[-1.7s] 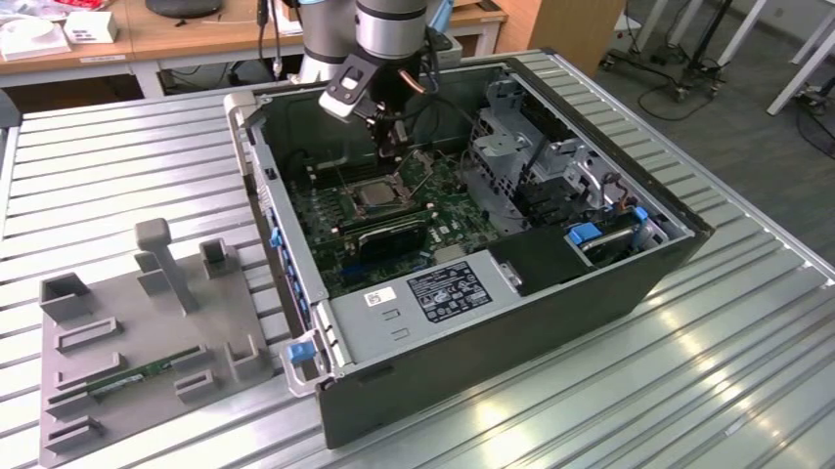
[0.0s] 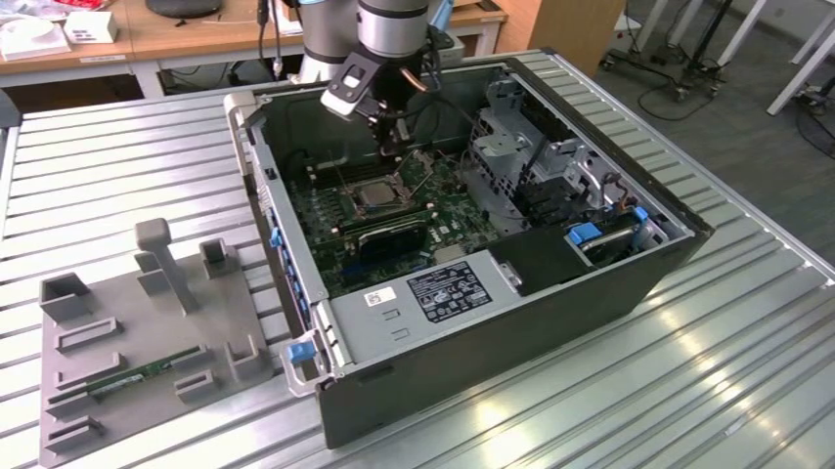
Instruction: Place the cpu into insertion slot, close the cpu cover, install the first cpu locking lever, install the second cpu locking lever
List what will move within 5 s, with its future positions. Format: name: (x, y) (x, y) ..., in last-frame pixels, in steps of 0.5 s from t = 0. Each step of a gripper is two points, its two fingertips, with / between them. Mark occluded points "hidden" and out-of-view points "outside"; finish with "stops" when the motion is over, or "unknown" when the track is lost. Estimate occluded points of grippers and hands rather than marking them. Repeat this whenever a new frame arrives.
gripper: (386, 169)/(386, 169) (390, 168)/(390, 168) (395, 167)/(395, 167) (395, 167)/(395, 167) (395, 167)/(395, 167) (396, 167)/(395, 166) (400, 165)/(400, 165) (407, 164)/(407, 163) (414, 162)/(414, 162) (421, 160)/(421, 160) (427, 158)/(427, 158)

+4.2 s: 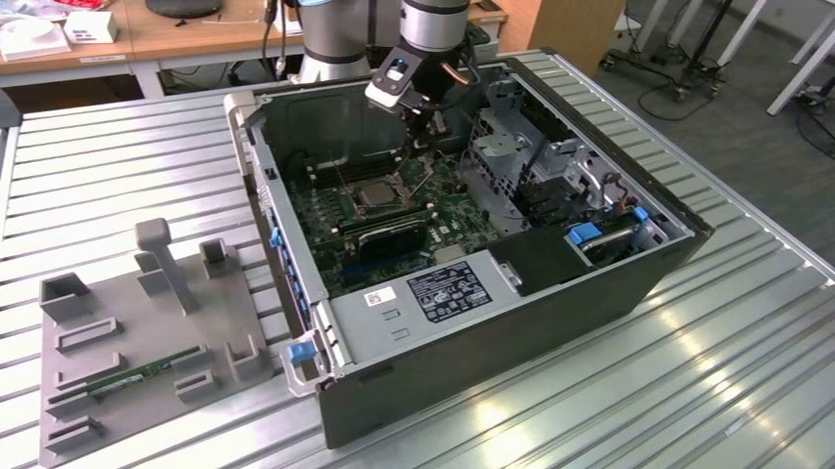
gripper: (417, 161)/(417, 161) (423, 159)/(423, 159) (430, 158)/(429, 158) (436, 156)/(435, 156) (436, 157)/(436, 156) (436, 162)/(436, 162) (436, 164)/(436, 164) (436, 165)/(436, 164) (436, 165)/(435, 165) (432, 166)/(432, 166) (427, 168)/(427, 167)

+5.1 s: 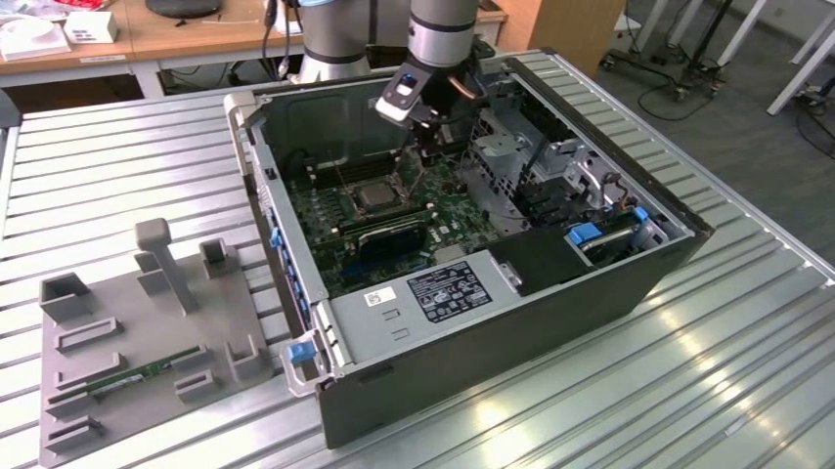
metal CPU socket cover: (408, 171) (401, 176) (394, 181) (387, 187) (380, 192) stops
gripper: (425, 168)/(425, 168) (415, 171)/(415, 171) (407, 173)/(407, 173) stops

